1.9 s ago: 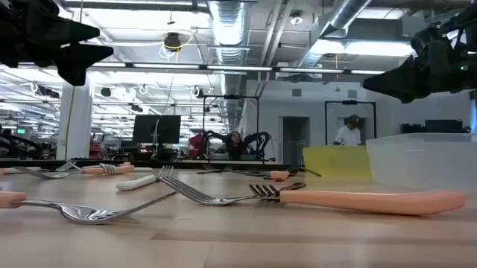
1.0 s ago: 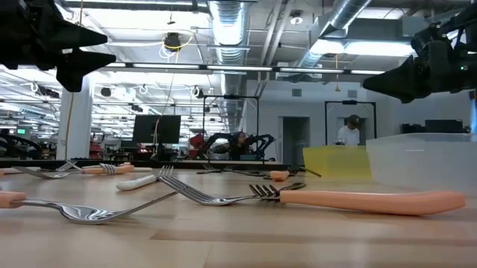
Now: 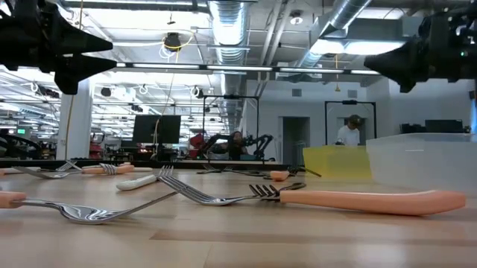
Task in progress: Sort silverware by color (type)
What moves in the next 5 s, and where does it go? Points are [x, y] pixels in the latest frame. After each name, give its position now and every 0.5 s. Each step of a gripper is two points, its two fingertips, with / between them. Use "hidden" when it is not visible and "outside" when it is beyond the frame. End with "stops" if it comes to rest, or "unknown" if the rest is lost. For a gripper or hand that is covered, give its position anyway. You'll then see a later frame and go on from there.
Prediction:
robot's left gripper: [115, 64]/[112, 49] [115, 66]/[112, 49] [115, 62]/[110, 43] [113, 35]/[107, 13] [106, 27]/outside [105, 32]/[99, 6] [105, 34]/[99, 8] [104, 39]/[99, 14] [104, 42]/[98, 18] [104, 44]/[99, 20] [103, 46]/[99, 23]
robot's right gripper: [365, 60]/[364, 64] [365, 55]/[364, 61] [373, 30]/[370, 38] [375, 18]/[373, 32] [351, 5]/[353, 21] [306, 35]/[316, 41] [292, 82]/[301, 80] [274, 125]/[282, 126] [265, 152]/[274, 150] [269, 169]/[278, 165] [276, 173]/[284, 169]

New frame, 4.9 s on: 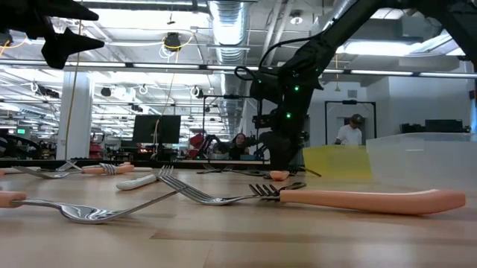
dark-handled fork: [297, 170] [297, 170] [297, 169] [298, 168] [291, 131] [297, 89] [322, 55] hidden hidden hidden hidden
robot's left gripper: [104, 45]/[99, 22] [103, 46]/[99, 23] [103, 46]/[99, 23] [103, 46]/[99, 23] [103, 47]/[99, 25] [103, 48]/[100, 26] [103, 48]/[101, 27] [103, 50]/[102, 29] [103, 50]/[103, 31] stops
robot's right gripper: [275, 173]/[283, 169] [279, 173]/[282, 171] [280, 171]/[281, 171] [280, 169]/[280, 169] [272, 132]/[272, 132] [278, 86]/[278, 87] [314, 52]/[314, 53] [406, 18]/[405, 21] outside outside outside

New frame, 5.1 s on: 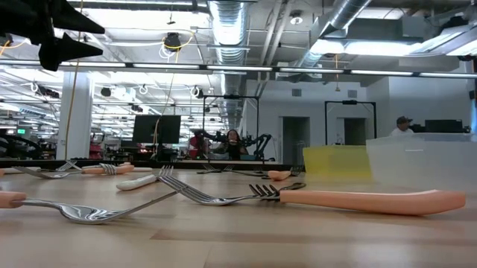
robot's left gripper: [103, 52]/[105, 34] [102, 53]/[104, 35] [102, 53]/[104, 35] [102, 53]/[104, 35] [103, 52]/[104, 34] [103, 52]/[103, 33] [103, 52]/[104, 34] [103, 55]/[104, 37] [103, 56]/[105, 37] [106, 70]/[110, 61] [102, 101]/[111, 99]
robot's right gripper: outside outside outside outside [434, 54]/[417, 58] [250, 68]/[260, 73] [183, 87]/[197, 93] [153, 140]/[169, 141] [167, 148]/[183, 147] [199, 83]/[210, 84] outside/[262, 4]

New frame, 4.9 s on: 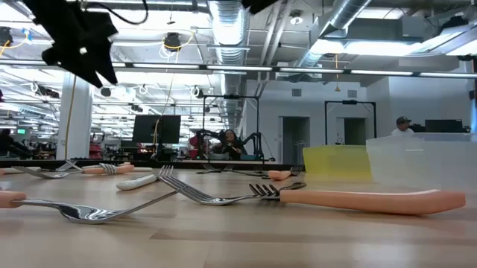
pale pink-handled fork: [101, 169] [101, 169] [101, 169] [104, 169] [106, 169] [98, 168] [114, 146] [137, 105] [156, 14] [172, 8] [194, 12]
orange-handled fork: [75, 172] [75, 172] [75, 172] [78, 172] [79, 172] [80, 172] [85, 172] [90, 171] stops
robot's left gripper: [101, 90]/[114, 89] [108, 130]/[99, 133] [109, 157]/[90, 162] [122, 163]/[103, 166] [115, 171]/[99, 173] [106, 175]/[104, 175] [125, 162]/[125, 162] [161, 86]/[161, 86] outside outside outside
robot's right gripper: [248, 6]/[255, 11] outside/[272, 4] outside/[277, 1] [281, 1]/[285, 6] outside outside outside outside outside [269, 14]/[269, 21] [231, 25]/[235, 38]

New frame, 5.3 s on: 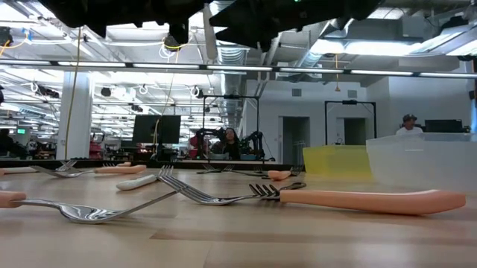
pale pink-handled fork: [207, 15] [209, 17] [209, 17] [210, 16] [226, 18] [284, 38] [350, 60] [411, 92] [436, 116] [440, 130] [440, 136]
robot's left gripper: outside outside [215, 0]/[215, 0] [216, 2]/outside [216, 22]/[209, 4] [207, 27]/[202, 10] [205, 35]/[200, 18] [205, 36]/[199, 19] [204, 38]/[199, 21] stops
robot's right gripper: [212, 24]/[218, 38] [205, 27]/[210, 39] [207, 32]/[208, 34] [207, 30]/[207, 32] [226, 27]/[227, 29] [293, 51]/[294, 51] [367, 76]/[367, 76] [428, 102]/[429, 102] [470, 128]/[469, 127] [469, 139]/[468, 139] [475, 144]/[473, 144]

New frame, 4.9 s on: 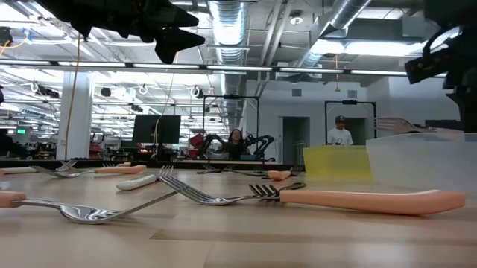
pale pink-handled fork: [440, 133] [441, 145] [441, 147] [441, 152] [440, 171] [440, 176] stops
robot's left gripper: [204, 40]/[198, 24] [204, 40]/[198, 24] [204, 40]/[198, 24] [204, 40]/[198, 24] [204, 40]/[198, 24] [204, 39]/[199, 22] [206, 31]/[201, 13] [199, 4]/outside outside outside outside
robot's right gripper: [472, 142]/[470, 141] outside/[476, 155] outside outside/[476, 155] [476, 157]/[474, 155] [446, 133]/[443, 132] [382, 32]/[381, 36] outside outside outside outside

